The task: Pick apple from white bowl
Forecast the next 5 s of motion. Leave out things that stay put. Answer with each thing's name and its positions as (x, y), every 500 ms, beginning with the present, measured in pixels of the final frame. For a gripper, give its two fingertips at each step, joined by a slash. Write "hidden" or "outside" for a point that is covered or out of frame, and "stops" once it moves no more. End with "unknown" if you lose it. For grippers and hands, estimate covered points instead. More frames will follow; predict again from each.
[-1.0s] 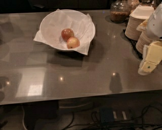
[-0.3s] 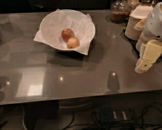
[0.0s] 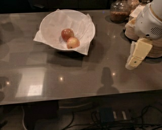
cream robot gripper: (130, 68)/(127, 66) (115, 60)/(113, 58) (101, 51)/(99, 49) (87, 44)/(85, 42) (79, 41)/(78, 39) (75, 40)/(74, 38) (73, 39)/(72, 36) (73, 39)/(72, 35) (70, 46)/(69, 41) (70, 47)/(70, 41) (70, 48)/(71, 41)

